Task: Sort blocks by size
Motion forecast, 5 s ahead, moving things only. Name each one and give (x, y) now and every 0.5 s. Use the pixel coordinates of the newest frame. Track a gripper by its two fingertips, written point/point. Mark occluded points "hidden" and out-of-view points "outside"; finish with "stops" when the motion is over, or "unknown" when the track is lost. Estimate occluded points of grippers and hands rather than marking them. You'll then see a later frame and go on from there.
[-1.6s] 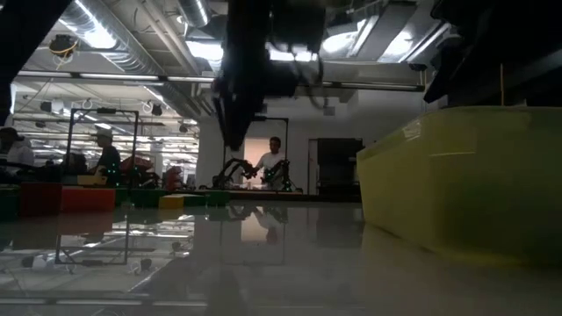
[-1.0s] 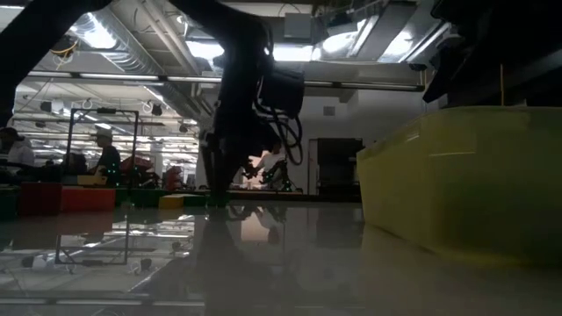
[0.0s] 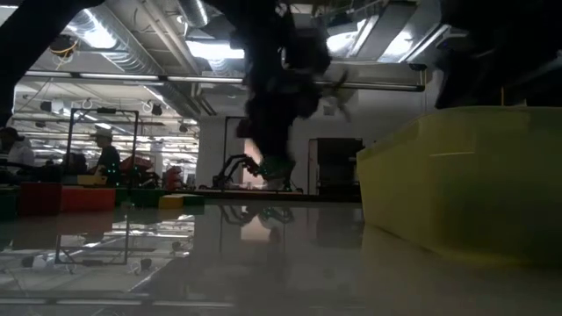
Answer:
flat green block: (189, 200) (189, 200) (189, 200) (189, 200) (189, 200) (189, 200) (189, 200) (189, 200) (187, 198) (193, 196) (306, 140)
robot's left gripper: (270, 170)/(276, 166) outside outside outside (401, 56)/(427, 37) (214, 107)/(231, 109) (183, 159)/(207, 165) (178, 179)/(204, 183) (170, 200)/(196, 203) (190, 203)/(199, 204) (302, 164)/(305, 162)
robot's right gripper: (474, 93)/(440, 103) (460, 83)/(440, 85) (457, 61)/(437, 71) (483, 15)/(456, 41) (488, 46)/(457, 74) (476, 64)/(448, 89) (480, 91)/(449, 107) (481, 96)/(450, 111) stops

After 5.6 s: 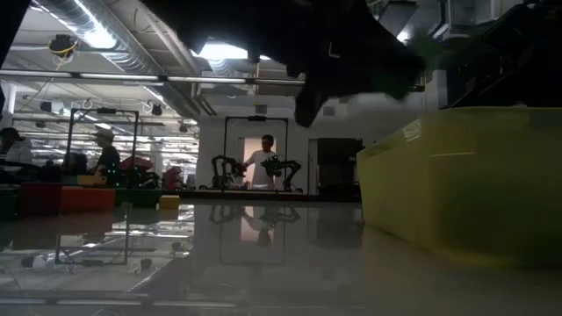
long blue block: hidden hidden hidden hidden hidden hidden (324, 73) (404, 71) hidden hidden hidden
robot's left gripper: (410, 85)/(418, 71) (377, 90)/(391, 48) (6, 99)/(40, 63) outside outside (4, 240)/(14, 238) (362, 48)/(373, 22) (424, 44)/(435, 13) (337, 22)/outside outside outside

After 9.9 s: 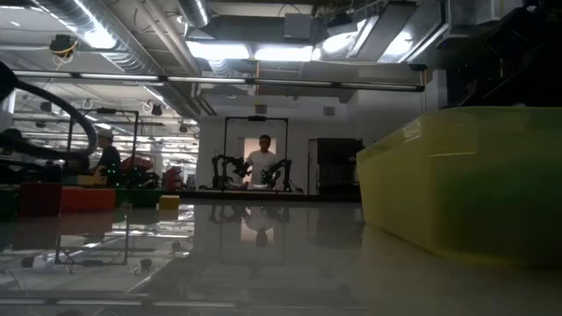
long yellow block: hidden hidden hidden (373, 48) (365, 110) hidden hidden hidden hidden hidden hidden
dark green block: (112, 197) (112, 197) (112, 197) (112, 197) (112, 197) (112, 197) (112, 197) (112, 197) (112, 197) (112, 197) (165, 150)
flat yellow block: (169, 202) (169, 202) (169, 202) (169, 202) (169, 202) (169, 202) (169, 202) (169, 202) (169, 202) (169, 202) (181, 202)
robot's left gripper: outside outside (198, 139)/(212, 102) (373, 65)/(381, 40) (375, 73)/(387, 39) (344, 58)/(352, 21) (175, 134)/(182, 127) (121, 145)/(135, 148) (99, 179)/(115, 183) (87, 203)/(103, 207) (120, 177)/(131, 175)
robot's right gripper: (484, 101)/(452, 116) (484, 101)/(452, 116) (484, 101)/(452, 116) (484, 101)/(452, 116) (482, 100)/(451, 115) (472, 74)/(448, 92) (477, 53)/(453, 76) (485, 33)/(459, 60) stops

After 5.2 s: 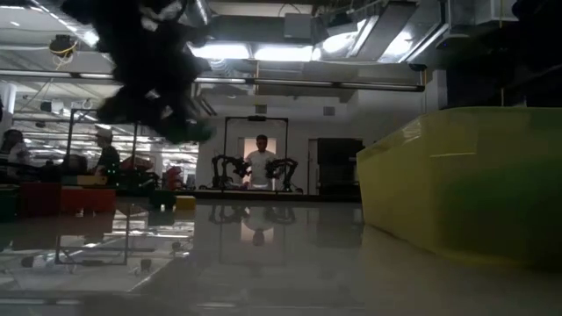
dark green block: (186, 132) (357, 76) hidden hidden hidden hidden hidden hidden hidden hidden hidden
flat yellow block: (185, 202) (185, 202) (185, 202) (185, 202) (185, 202) (185, 202) (181, 201) (175, 200) (250, 158) (344, 97) (383, 111)
small green block: (162, 198) (162, 198) (162, 198) (162, 198) (162, 198) (162, 198) (156, 198) (144, 198) stops
robot's left gripper: (169, 148)/(179, 139) (358, 90)/(366, 69) (436, 128)/(456, 97) (376, 122)/(392, 96) (207, 151)/(220, 146) (178, 183)/(201, 182) (181, 201)/(204, 199) (177, 205)/(186, 205) (256, 167)/(265, 162) (356, 92)/(363, 77) (398, 112)/(406, 96)
robot's right gripper: (485, 37)/(459, 63) (519, 16)/(472, 53) (516, 62)/(464, 91) (517, 67)/(464, 92) (517, 70)/(465, 96) (517, 71)/(465, 97) (517, 71)/(465, 97) (517, 69)/(465, 95) (517, 70)/(465, 95) (514, 52)/(462, 80) (506, 14)/(457, 46)

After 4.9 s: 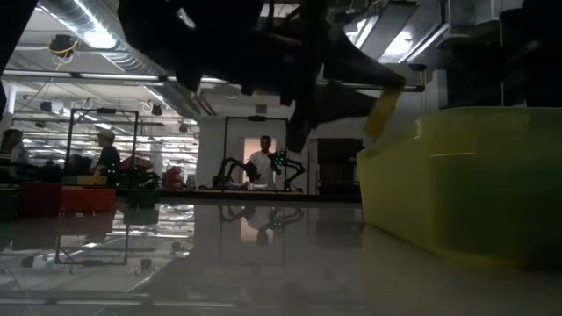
small green block: (142, 198) (142, 198) (142, 198) (142, 198) (142, 198) (138, 198) (193, 186) (358, 71) (465, 51) hidden hidden
robot's left gripper: (392, 104)/(399, 87) (399, 103)/(412, 77) (282, 130)/(294, 113) (157, 162)/(171, 162) (135, 178)/(150, 182) (136, 199)/(150, 202) (193, 194)/(199, 193) (355, 42)/(358, 29) outside outside outside
robot's right gripper: (508, 9)/(458, 42) (504, 21)/(456, 52) (504, 53)/(455, 76) stops

